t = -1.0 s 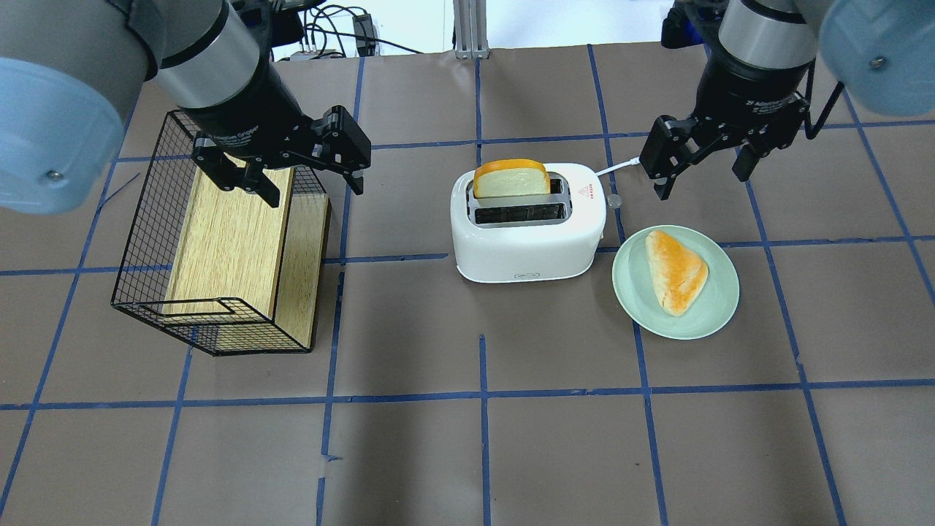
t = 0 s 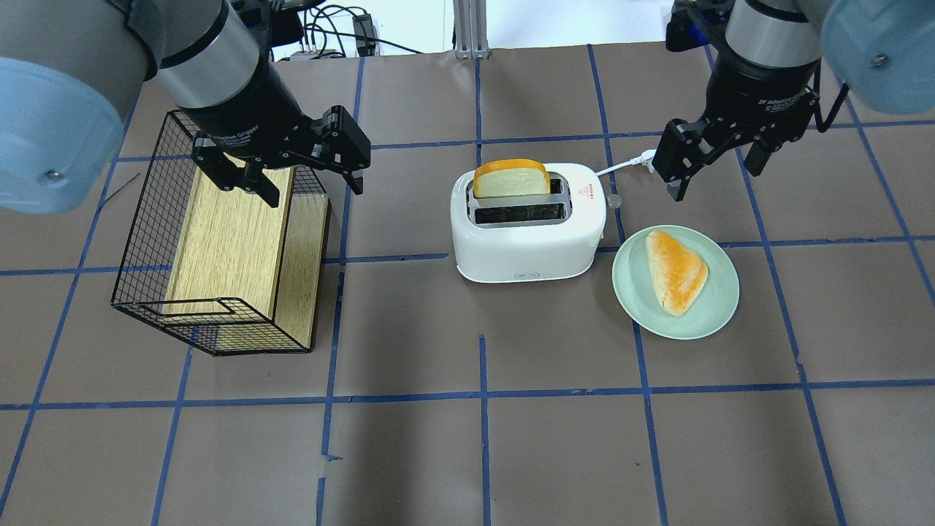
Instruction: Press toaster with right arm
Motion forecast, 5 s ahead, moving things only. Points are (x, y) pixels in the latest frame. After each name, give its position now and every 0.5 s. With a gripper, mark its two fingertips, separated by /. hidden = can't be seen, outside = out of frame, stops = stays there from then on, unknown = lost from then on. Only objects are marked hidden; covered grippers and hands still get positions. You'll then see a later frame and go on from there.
right gripper: (678, 199)/(754, 174) (667, 192)/(714, 175) (656, 185)/(675, 176) (647, 195)/(653, 192) (640, 199)/(646, 196) (628, 202)/(634, 199) (619, 203)/(625, 200) (618, 211)/(624, 208) (616, 217)/(622, 214) stops

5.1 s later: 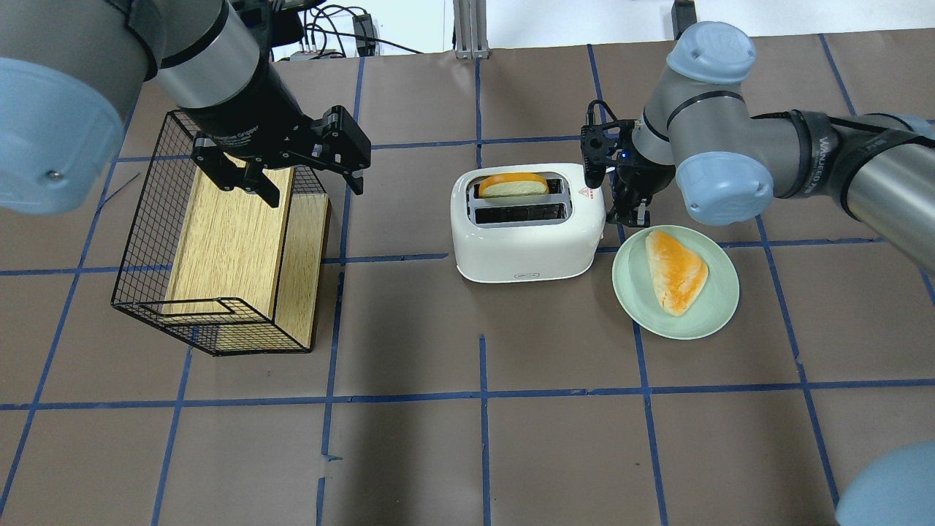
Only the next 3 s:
right gripper: (615, 222)/(621, 219) (628, 203)/(637, 200) (640, 186)/(655, 181) (647, 190)/(705, 157) (680, 197)/(758, 166) (692, 193)/(777, 164) (671, 186)/(757, 169)

